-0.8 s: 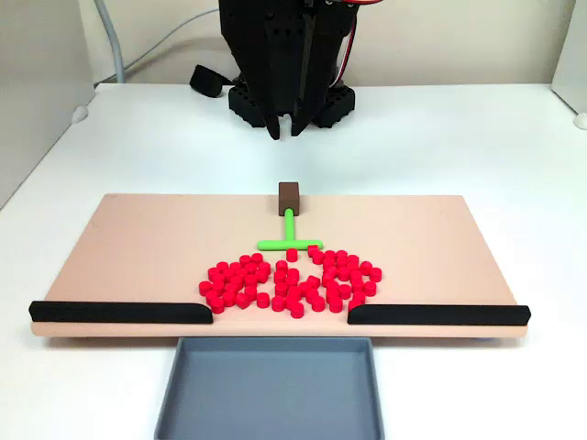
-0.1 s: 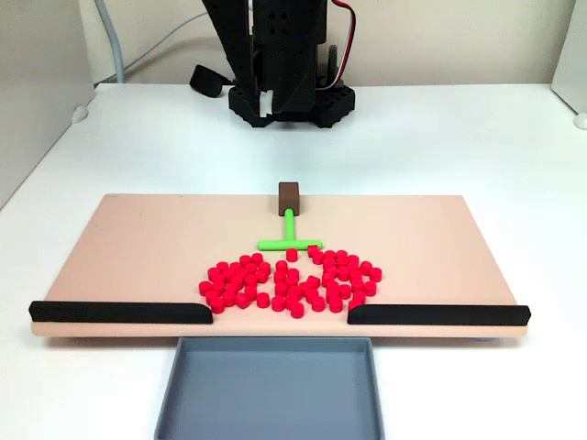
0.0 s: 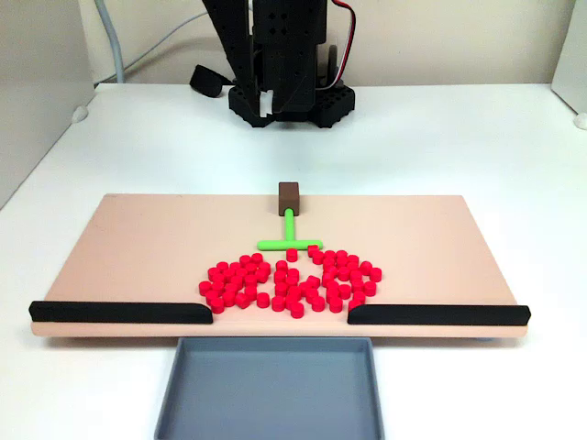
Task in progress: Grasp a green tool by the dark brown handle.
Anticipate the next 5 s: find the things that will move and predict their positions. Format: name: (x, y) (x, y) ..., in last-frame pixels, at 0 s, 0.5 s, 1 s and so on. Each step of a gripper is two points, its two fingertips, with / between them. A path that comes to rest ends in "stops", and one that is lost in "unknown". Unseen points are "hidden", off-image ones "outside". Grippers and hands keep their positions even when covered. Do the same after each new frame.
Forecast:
black robot gripper: (257, 117)/(274, 115) (253, 123)/(271, 120) (258, 143)/(275, 140) (258, 156)/(292, 154) (259, 169)/(308, 168) (260, 180)/(321, 180) (262, 186)/(324, 186) (263, 191)/(325, 191) (262, 194)/(321, 194) (260, 197)/(317, 197) (262, 198)/(312, 198)

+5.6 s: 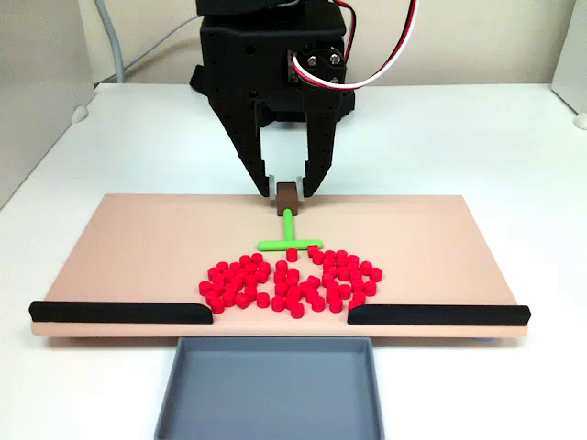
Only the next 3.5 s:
green tool with brown handle: (288, 220) (285, 220) (283, 221) (283, 196) (282, 172) (276, 156) (276, 149) (282, 149)
black robot gripper: (266, 197)/(306, 197) (266, 197)/(303, 197) (265, 197)/(302, 197) (264, 175)/(302, 175) (263, 152)/(302, 152) (258, 139)/(297, 139) (257, 132)/(296, 132) (261, 132)/(301, 132)

